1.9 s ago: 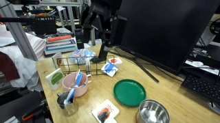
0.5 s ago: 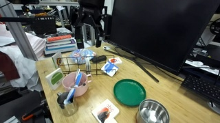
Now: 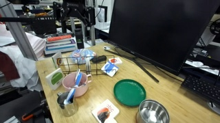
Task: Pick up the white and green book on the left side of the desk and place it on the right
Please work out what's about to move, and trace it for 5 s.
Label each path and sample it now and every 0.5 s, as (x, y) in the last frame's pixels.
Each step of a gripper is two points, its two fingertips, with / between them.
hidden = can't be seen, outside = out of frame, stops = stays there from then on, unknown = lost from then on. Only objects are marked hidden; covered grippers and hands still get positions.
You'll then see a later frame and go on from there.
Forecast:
gripper: (87, 36)/(66, 33) (84, 34)/(63, 31) (72, 30)/(54, 27) (72, 29)/(54, 27) (60, 36)/(43, 34) (58, 40)/(42, 38) (58, 41)/(42, 40) (58, 47)/(44, 45) (58, 54)/(44, 51) (59, 57)/(45, 55) (59, 60)/(47, 58)

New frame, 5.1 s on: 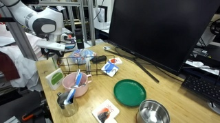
white and green book with rainbow circles: (57, 60) (56, 60) (62, 58) (70, 55) (81, 52) (91, 48) (95, 53) (96, 63) (97, 73) (97, 79) (98, 79)
gripper: (59, 60)/(48, 59) (58, 59)/(55, 59) (61, 58)/(59, 58) (73, 48)/(71, 48) (86, 36)/(84, 36) (95, 41)/(93, 41) (93, 43)/(91, 43) (97, 56)/(95, 56) (96, 70)/(95, 69) (96, 77)/(94, 76) (97, 76)/(95, 76)

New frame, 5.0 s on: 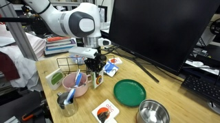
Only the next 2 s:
silver utensil: (77, 78) (77, 78) (73, 79) stops
gripper: (97, 76)/(95, 76) (97, 76)/(95, 76) (97, 84)/(89, 81) (100, 82)/(87, 79) (104, 74)/(91, 71)

